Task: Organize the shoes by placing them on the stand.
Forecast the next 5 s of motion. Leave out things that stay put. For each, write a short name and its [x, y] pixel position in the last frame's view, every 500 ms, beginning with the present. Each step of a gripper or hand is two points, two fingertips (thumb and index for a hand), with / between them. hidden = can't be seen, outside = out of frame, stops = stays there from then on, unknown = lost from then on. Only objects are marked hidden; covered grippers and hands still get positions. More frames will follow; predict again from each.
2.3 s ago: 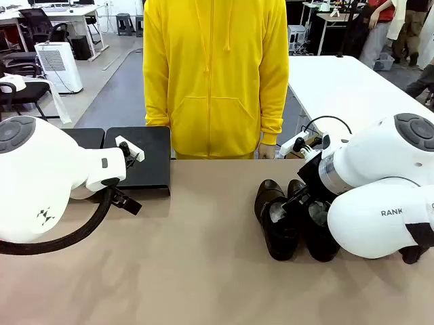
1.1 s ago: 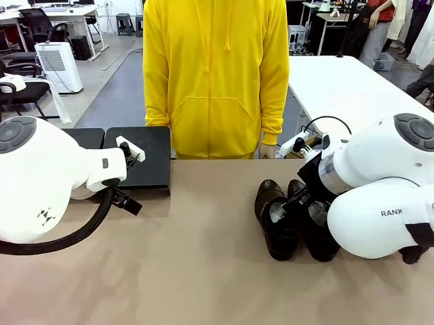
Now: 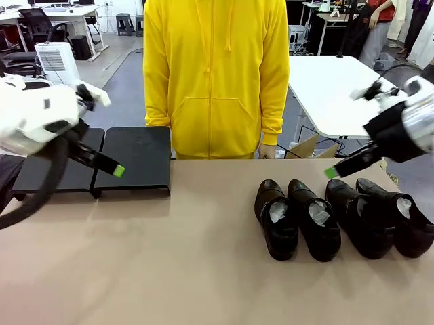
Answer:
black leather shoe: [277, 220] [277, 220] [277, 220] [274, 217] [258, 166] [247, 115] [239, 103] [236, 92] [241, 85] [245, 80] [245, 78]
brown wooden shoe brush: hidden hidden hidden hidden hidden hidden hidden [216, 76] [227, 74] [227, 72] [224, 72]
hand on the left: outside outside outside outside outside outside outside [216, 66]/[226, 63] [231, 63]/[242, 59] [231, 60]/[242, 56] [228, 60]/[238, 56]
hand on the right: [260, 158]/[267, 163] [258, 157]/[272, 165] [257, 175]/[285, 184] [256, 204]/[293, 210] [251, 144]/[265, 159] [243, 97]/[253, 116] [242, 85]/[243, 113] [246, 77]/[237, 109] [257, 75]/[240, 103] [262, 74]/[242, 97] [262, 75]/[243, 93]
robot's left gripper: [117, 170]/[90, 156] [80, 160]/[58, 151] [55, 162]/[35, 156] stops
robot's right gripper: [354, 160]/[331, 172] [407, 159]/[391, 172] outside outside/[433, 172] outside outside/[432, 173] [430, 177]/[403, 179] [416, 200]/[384, 206] [405, 208]/[382, 210] [389, 212]/[368, 213] [389, 221]/[367, 221]

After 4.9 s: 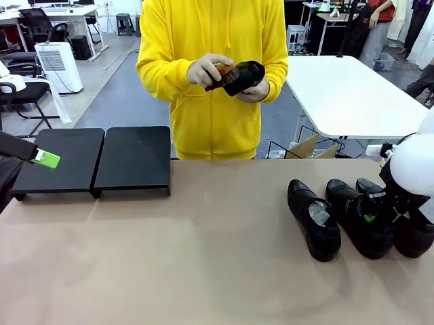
black leather shoe: [244, 78] [247, 80] [245, 81] [238, 77] [234, 85] [232, 102] [234, 109] [234, 116] [233, 119] [235, 116] [241, 101]
black leather shoe: [361, 219] [361, 219] [359, 218] [366, 196] [374, 174] [379, 162] [320, 199] [267, 232] [235, 258] [228, 274] [229, 276]
brown wooden shoe brush: [221, 77] [226, 72] [229, 70] [225, 66] [223, 75] [224, 91] [227, 97] [227, 103] [225, 108] [224, 113] [222, 103]
hand on the left: [222, 66]/[233, 62] [230, 61]/[239, 58] [233, 59]/[243, 55] [227, 56]/[237, 56] [225, 65]/[235, 70] [231, 81]/[239, 92] [234, 87]/[244, 98] [234, 91]/[244, 101] [230, 96]/[239, 106] [226, 101]/[235, 114] [223, 91]/[229, 105]
hand on the right: [261, 74]/[243, 92] [264, 79]/[244, 95] [261, 77]/[245, 96] [253, 74]/[244, 87] [247, 78]/[244, 90] [242, 86]/[244, 105] [244, 88]/[246, 109] [244, 90]/[248, 113] [243, 92]/[249, 116] [243, 92]/[249, 114] [250, 84]/[252, 109]
robot's right gripper: [388, 220]/[366, 221] [384, 225]/[366, 226] [375, 226]/[373, 226] [380, 212]/[379, 212] [402, 168]/[400, 168] [398, 177]/[396, 177] [352, 193]/[349, 193] [280, 247]/[278, 247] [249, 273]/[247, 273] [248, 285]/[238, 283] [259, 282]/[228, 276]

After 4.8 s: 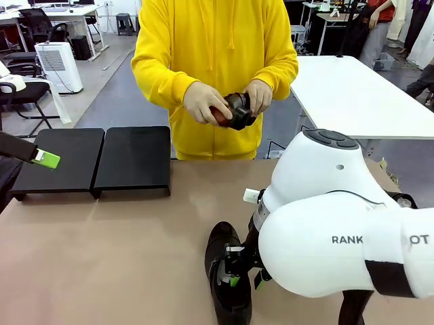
black leather shoe: [239, 111] [244, 85] [258, 80] [260, 81] [263, 82] [265, 83] [268, 88] [268, 89] [264, 90] [259, 89] [261, 88]
brown wooden shoe brush: [223, 114] [221, 86] [231, 77] [237, 72] [238, 72] [239, 71] [236, 74] [242, 78] [250, 75] [253, 72] [255, 71]
hand on the left: [222, 102]/[231, 118] [224, 74]/[226, 85] [229, 68]/[238, 64] [237, 62]/[247, 58] [240, 61]/[251, 56] [243, 59]/[255, 54] [241, 62]/[253, 59] [250, 67]/[261, 66] [259, 63]/[270, 61] [260, 60]/[272, 56] [263, 60]/[275, 56]
hand on the right: [245, 91]/[252, 112] [258, 74]/[252, 104] [270, 71]/[248, 100] [269, 74]/[240, 92] [270, 74]/[241, 92] [271, 73]/[243, 92] [275, 77]/[252, 104] [284, 79]/[266, 110] [286, 79]/[266, 110] [281, 78]/[260, 109] [283, 77]/[262, 108]
robot's left gripper: [55, 163]/[36, 158] [55, 163]/[36, 158] [55, 163]/[36, 158] [55, 163]/[36, 158] [55, 163]/[36, 158] [60, 161]/[40, 156] [114, 191]/[81, 191] [124, 196]/[89, 194] [182, 241]/[137, 245] [191, 251]/[145, 256] [271, 275]/[221, 280]
robot's right gripper: [255, 286]/[232, 282] [269, 281]/[226, 275] [269, 281]/[227, 274] [269, 281]/[227, 274] [344, 227]/[296, 236] outside/[430, 217] stops

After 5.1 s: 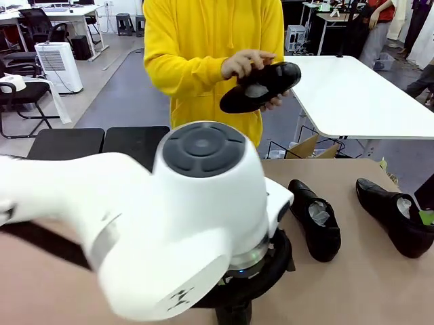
black leather shoe: [261, 88] [272, 90] [277, 88] [288, 85] [286, 78] [275, 80] [267, 85] [267, 91] [270, 93] [267, 85] [259, 81]
black leather shoe: [229, 276] [229, 276] [229, 276] [229, 276] [230, 276] [207, 249] [174, 218] [145, 199] [109, 170] [99, 149] [104, 145]
brown wooden shoe brush: [255, 71] [245, 81] [250, 74] [252, 76] [252, 73] [250, 68] [253, 69] [254, 74] [248, 79] [249, 75] [250, 75]
hand on the left: [264, 60]/[275, 56] [251, 70]/[262, 69] [255, 63]/[266, 59] [251, 65]/[263, 63] [248, 63]/[260, 63] [250, 58]/[262, 55] [257, 59]/[269, 54] [263, 63]/[275, 60] [255, 68]/[267, 66] [249, 65]/[261, 63] [250, 64]/[261, 65]
hand on the right: [283, 77]/[262, 108] [272, 75]/[271, 110] [279, 72]/[266, 106] [279, 71]/[270, 96] [277, 69]/[269, 83] [275, 70]/[259, 88] [275, 74]/[258, 99] [279, 77]/[267, 107] [278, 79]/[265, 111] [272, 77]/[252, 99] [266, 77]/[247, 94]
robot's left gripper: [275, 275]/[226, 278] [281, 280]/[236, 280] [277, 285]/[236, 286] [264, 282]/[242, 282] [252, 283]/[249, 283] [236, 263]/[234, 263] [164, 199]/[162, 199] [143, 188]/[141, 188] [126, 173]/[124, 172] [105, 148]/[103, 147] [115, 146]/[113, 146]

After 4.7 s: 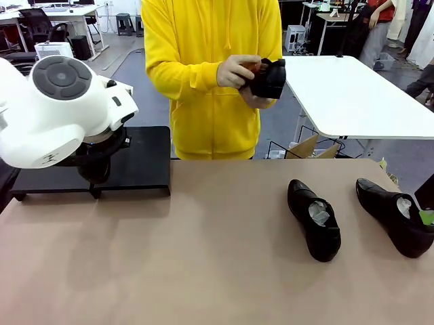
black leather shoe: [264, 79] [255, 83] [245, 87] [247, 92] [258, 99] [264, 118] [262, 158] [265, 187] [270, 207] [273, 220] [273, 220]
black leather shoe: [102, 144] [105, 146] [109, 148] [110, 148] stops
brown wooden shoe brush: [253, 71] [247, 78] [242, 85] [226, 91] [204, 96] [191, 101] [192, 106] [193, 107] stops
hand on the left: [250, 62]/[261, 60] [250, 66]/[260, 69] [250, 70]/[259, 78] [234, 77]/[242, 88] [208, 85]/[214, 98] [192, 92]/[196, 106] [194, 97]/[196, 110] [195, 99]/[196, 113] [195, 98]/[196, 113] [194, 100]/[196, 115] [195, 102]/[200, 116]
hand on the right: [269, 77]/[245, 91] [264, 77]/[248, 97] [260, 77]/[251, 103] [265, 78]/[256, 105] [276, 81]/[262, 104] [276, 99]/[268, 119] [260, 139]/[276, 156] [258, 166]/[283, 183] [265, 184]/[291, 201] [265, 178]/[282, 191] [255, 153]/[260, 158]
robot's left gripper: [111, 146]/[109, 146] [115, 149]/[113, 149] [118, 153]/[116, 153] [118, 151]/[116, 151] [120, 148]/[119, 148] [120, 146]/[119, 146] [122, 152]/[120, 151] [124, 152]/[115, 149] [119, 140]/[108, 138] stops

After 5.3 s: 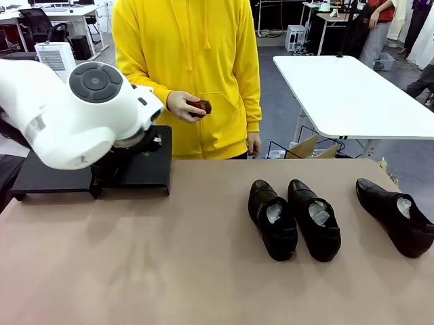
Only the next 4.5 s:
black leather shoe: [315, 220] [315, 220] [315, 220] [305, 200] [280, 148] [254, 97] [244, 88] [239, 88] [241, 83] [245, 78]
brown wooden shoe brush: [199, 108] [195, 111] [187, 109] [178, 107] [186, 108] [193, 110] [204, 98] [226, 72] [234, 69] [231, 71]
hand on the left: [199, 100]/[205, 113] [196, 102]/[199, 117] [189, 101]/[188, 116] [180, 99]/[177, 113] [186, 100]/[187, 115] [193, 101]/[197, 116] [204, 89]/[210, 97] [223, 61]/[233, 56] [233, 56]/[244, 52] [233, 58]/[243, 55]
hand on the right: [250, 152]/[254, 158] [265, 155]/[272, 160] [289, 176]/[313, 185] [286, 187]/[323, 201] [265, 137]/[289, 157] [244, 87]/[255, 113] [244, 75]/[243, 106] [251, 73]/[242, 106] [257, 71]/[243, 102] [263, 69]/[244, 95]
robot's left gripper: [145, 152]/[134, 151] [165, 165]/[153, 166] [168, 172]/[158, 173] stops
robot's right gripper: outside outside outside outside/[407, 213] outside outside outside/[400, 202] outside/[399, 201] [406, 212]/[372, 212] [406, 215]/[373, 217]

